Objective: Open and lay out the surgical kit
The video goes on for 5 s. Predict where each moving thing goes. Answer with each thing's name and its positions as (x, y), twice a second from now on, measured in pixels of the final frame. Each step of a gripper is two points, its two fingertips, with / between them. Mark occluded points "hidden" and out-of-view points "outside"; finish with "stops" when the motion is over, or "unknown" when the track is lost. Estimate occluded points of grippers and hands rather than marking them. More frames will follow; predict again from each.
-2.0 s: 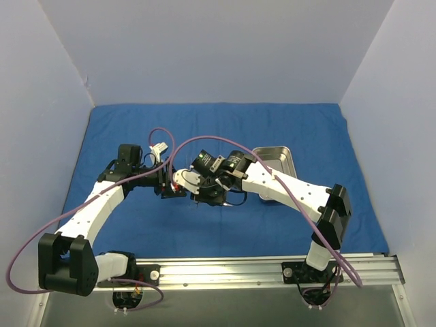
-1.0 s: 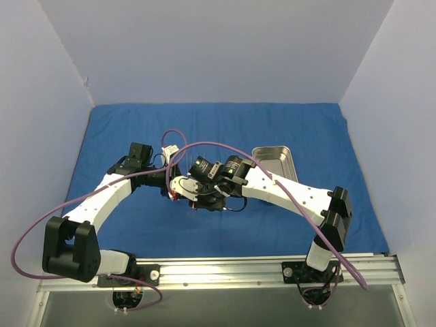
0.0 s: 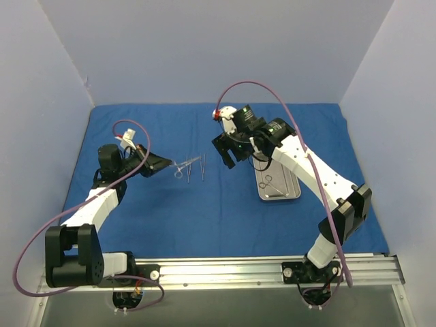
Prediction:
steel ring-handled forceps: (185, 165) (168, 155) (167, 159) (173, 169) (174, 168) (174, 171) stops
left gripper: (172, 163)/(172, 161) (159, 155)/(159, 153) (159, 160)/(158, 158) (163, 171)/(163, 169) (165, 172)/(164, 170) (165, 177)/(165, 175) (167, 180)/(166, 177) (168, 181)/(167, 177) (168, 181)/(168, 176) (171, 171)/(170, 168) (175, 162)/(173, 159)
right gripper: (230, 169)/(240, 161) (234, 170)/(246, 163) (237, 170)/(248, 162) (236, 170)/(247, 163) (236, 172)/(247, 165) (236, 174)/(247, 166) (236, 175)/(247, 167) (235, 175)/(247, 167) (235, 174)/(247, 167) (246, 175)/(259, 172) (259, 175)/(273, 178)

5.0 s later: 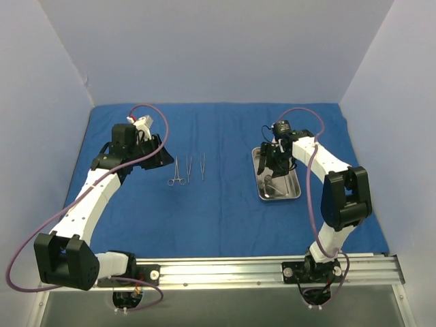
steel surgical scissors: (271, 186) (271, 185) (272, 183) (269, 181) (269, 178) (269, 176) (269, 176) (267, 173) (264, 170) (261, 168) (260, 169)
left gripper: (174, 161)/(172, 159) (178, 164)/(176, 161) (179, 164)/(177, 161) (180, 165)/(178, 162) (182, 164)/(180, 161) (186, 162)/(184, 159) (188, 162)/(186, 159) (190, 162)/(188, 159) stops
right gripper: (258, 175)/(272, 178) (264, 173)/(276, 176) (267, 176)/(273, 178) (269, 173)/(272, 174) (272, 166)/(275, 166) (276, 160)/(279, 160) (269, 170)/(275, 172) (266, 171)/(270, 172) (263, 164)/(268, 166) (259, 159)/(265, 161) (256, 160)/(261, 161)

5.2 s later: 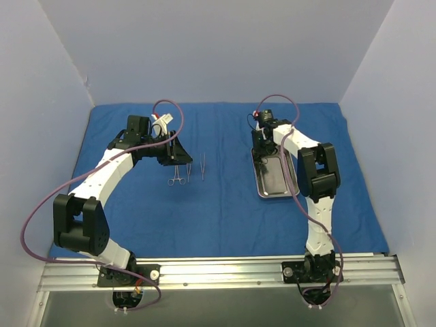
steel surgical scissors: (260, 169) (260, 168) (265, 167) (258, 155) (229, 153) (221, 153) (217, 153) (214, 157) (220, 187) (216, 194) (215, 192)
left gripper: (193, 161)/(191, 159) (193, 161)/(191, 159) (194, 160)/(192, 157) (200, 159)/(199, 155) (213, 159)/(212, 156) (216, 164)/(215, 162) (212, 172)/(212, 169) (209, 181)/(209, 179) (212, 211)/(211, 208) (207, 218)/(206, 215) (192, 194)/(191, 191)
right gripper: (255, 161)/(259, 161) (255, 159)/(258, 159) (263, 155)/(266, 156) (256, 142)/(259, 143) (226, 140)/(228, 141) (222, 140)/(223, 142) (225, 142)/(226, 145) (226, 146)/(227, 149) (215, 173)/(216, 176) (211, 180)/(213, 183) (214, 178)/(216, 181)

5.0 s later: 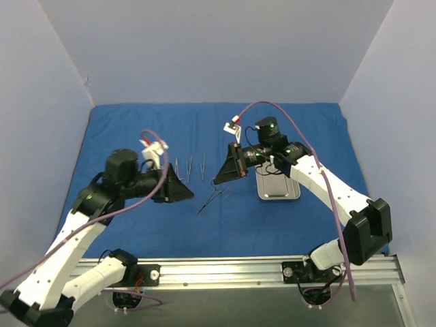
steel surgical scissors: (215, 196) (218, 145) (200, 134) (195, 128) (193, 125) (176, 139) (161, 163) (156, 174) (158, 173) stops
left gripper: (193, 197)/(193, 193) (171, 164)/(172, 160) (198, 143)/(198, 140) (206, 137)/(206, 134) (208, 139)/(208, 137) (186, 154)/(185, 152) (162, 177)/(163, 175) (153, 186)/(155, 185) (154, 185)/(156, 184) stops
right gripper: (213, 182)/(215, 184) (227, 135)/(228, 138) (213, 127)/(214, 129) (209, 122)/(210, 125) (208, 122)/(209, 125) (227, 121)/(234, 130) (239, 141)/(250, 151) (240, 156)/(250, 164) (238, 159)/(248, 165) stops

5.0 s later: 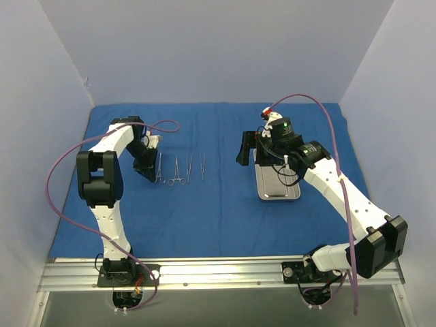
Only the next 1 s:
left gripper: (153, 183)/(155, 181) (140, 178)/(149, 178) (129, 169)/(141, 169)

